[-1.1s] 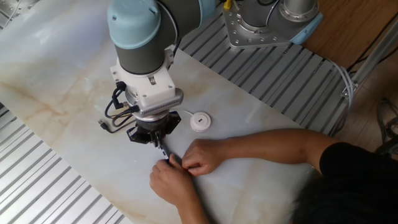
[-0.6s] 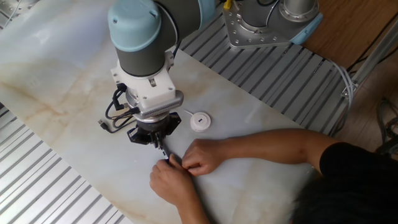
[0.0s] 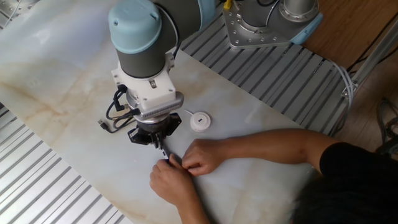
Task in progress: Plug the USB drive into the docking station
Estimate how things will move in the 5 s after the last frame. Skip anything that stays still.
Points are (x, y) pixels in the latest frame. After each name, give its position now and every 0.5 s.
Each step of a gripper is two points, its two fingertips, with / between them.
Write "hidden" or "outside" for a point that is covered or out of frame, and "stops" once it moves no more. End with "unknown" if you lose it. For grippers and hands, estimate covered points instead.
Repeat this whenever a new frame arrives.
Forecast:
dark gray USB hub: (159, 147) (159, 147) (160, 147) (161, 147) (162, 147) (164, 147) (164, 147) (165, 147) (158, 146) (147, 144) (147, 144)
gripper: (159, 144)/(159, 145) (161, 144)/(160, 144) (161, 143)/(161, 143) (163, 143)/(163, 144) (164, 145)/(164, 145) (164, 144)/(164, 144) (164, 146)/(163, 146) (162, 150)/(161, 150) (162, 147)/(155, 150) (165, 121)/(147, 126) (150, 87)/(149, 87)

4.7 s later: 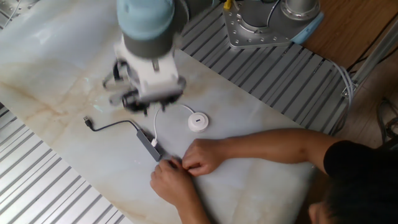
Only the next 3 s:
gripper: (161, 111)/(148, 115) (152, 79)/(152, 79) (157, 67)/(156, 67) (159, 71)/(159, 71) (159, 76)/(158, 76) (158, 79)/(158, 79) (161, 84)/(160, 84)

